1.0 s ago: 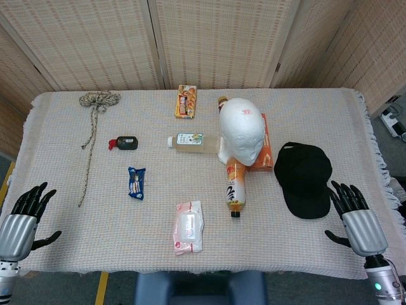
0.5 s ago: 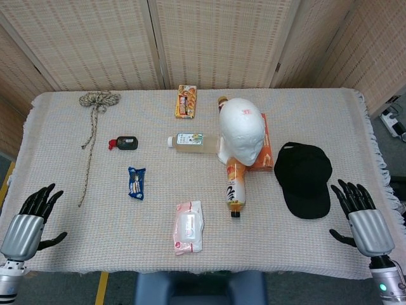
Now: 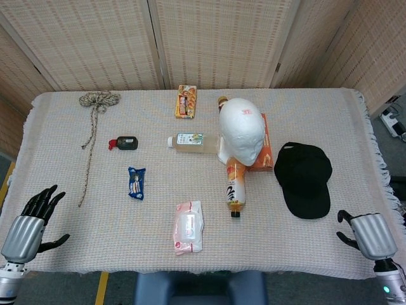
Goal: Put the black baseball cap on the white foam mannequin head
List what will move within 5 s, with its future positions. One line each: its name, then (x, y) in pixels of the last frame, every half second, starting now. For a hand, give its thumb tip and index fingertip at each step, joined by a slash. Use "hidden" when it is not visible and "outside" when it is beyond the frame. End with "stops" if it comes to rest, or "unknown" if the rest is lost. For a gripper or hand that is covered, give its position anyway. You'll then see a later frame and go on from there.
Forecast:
black baseball cap: (304, 179) (304, 179) (304, 179) (304, 179) (303, 177) (303, 176) (303, 169) (301, 164) (308, 143) (306, 108) (252, 95)
left robot hand: (69, 235)/(65, 193) (69, 234)/(63, 191) (67, 232)/(60, 191) (65, 231)/(58, 191) (64, 230)/(57, 190) (62, 228)/(54, 188) (60, 226)/(50, 186) (57, 225)/(45, 186) (56, 226)/(43, 186) (57, 226)/(46, 186) (54, 223)/(41, 183)
right robot hand: (338, 233)/(339, 220) (333, 234)/(335, 222) (324, 224)/(326, 210) (318, 221)/(320, 207) (316, 216)/(318, 204) (313, 214)/(315, 201) (312, 205)/(316, 190) (316, 196)/(319, 187) (328, 170)/(330, 165) (320, 133)/(326, 126) (269, 124)/(273, 118)

